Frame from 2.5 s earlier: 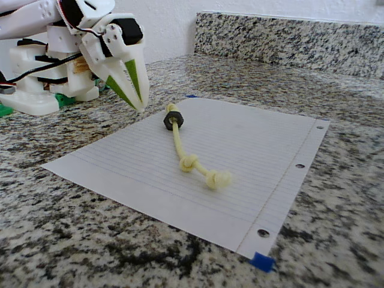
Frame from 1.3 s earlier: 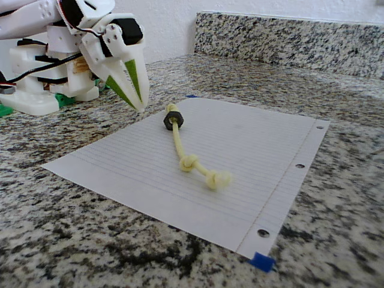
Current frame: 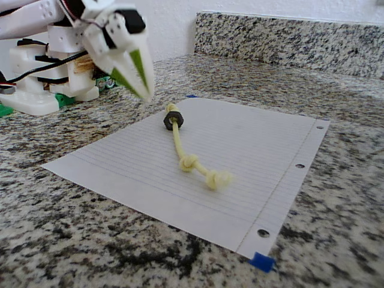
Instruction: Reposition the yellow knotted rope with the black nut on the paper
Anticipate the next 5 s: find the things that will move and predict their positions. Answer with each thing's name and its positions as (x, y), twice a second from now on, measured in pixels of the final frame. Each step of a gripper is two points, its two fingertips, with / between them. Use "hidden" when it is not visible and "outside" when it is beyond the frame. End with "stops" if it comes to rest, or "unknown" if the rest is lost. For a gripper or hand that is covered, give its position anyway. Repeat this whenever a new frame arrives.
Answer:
yellow knotted rope: (184, 155) (184, 155) (184, 155) (184, 155) (184, 155) (184, 155) (184, 155) (181, 133) (176, 97) (161, 82) (130, 98)
black hex nut: (173, 121) (173, 121) (173, 121) (173, 121) (173, 121) (173, 121) (173, 121) (173, 114) (172, 104) (158, 104) (126, 119)
white and green gripper: (146, 102)/(151, 100) (156, 94)/(165, 91) (165, 85)/(180, 83) (169, 89)/(185, 86) (168, 99)/(185, 96) (167, 110)/(184, 107) (167, 117)/(185, 115) outside outside outside outside

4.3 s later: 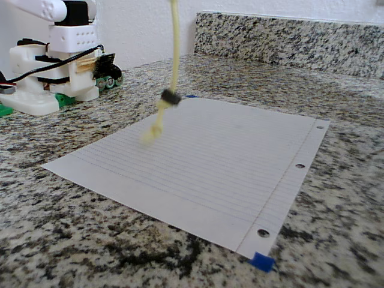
yellow knotted rope: (173, 75) (142, 91) (112, 108) (133, 114) (156, 118) (162, 123) (169, 128) (170, 129) (169, 129) stops
black hex nut: (171, 97) (139, 113) (107, 129) (118, 134) (133, 135) (138, 134) (143, 133) (144, 133) (142, 132) (139, 132) (136, 132)
white and green gripper: outside outside outside outside (186, 60)/(202, 52) (172, 74)/(197, 63) (158, 87)/(192, 74) (138, 114)/(180, 105) (131, 132)/(167, 126) (127, 147)/(153, 143) (124, 163)/(140, 160)

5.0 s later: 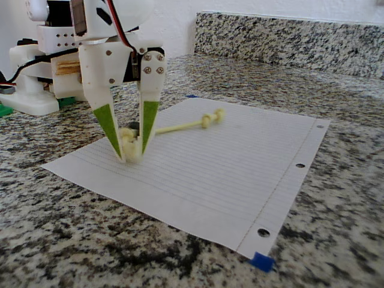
yellow knotted rope: (166, 130) (158, 131) (150, 132) (162, 126) (179, 119) (196, 111) (201, 114) (202, 119) (188, 129) (185, 131) (185, 131)
black hex nut: (136, 132) (145, 141) (154, 151) (164, 149) (176, 144) (187, 140) (190, 139) stops
white and green gripper: (124, 163)/(140, 160) (118, 127)/(133, 123) (112, 92)/(126, 87) (136, 67)/(148, 62) (167, 46)/(177, 39) (198, 24)/(205, 16) (207, 36)/(212, 29) (209, 57)/(212, 51) (210, 58)/(214, 54) (197, 63)/(201, 59) (180, 70)/(185, 67)

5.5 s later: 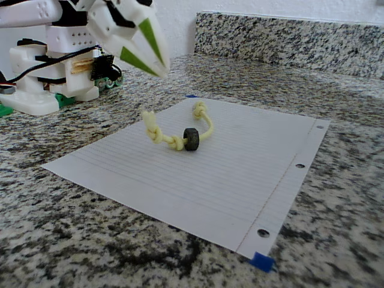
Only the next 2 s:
white and green gripper: (164, 78)/(168, 74) (149, 102)/(153, 99) (143, 111)/(147, 109) stops

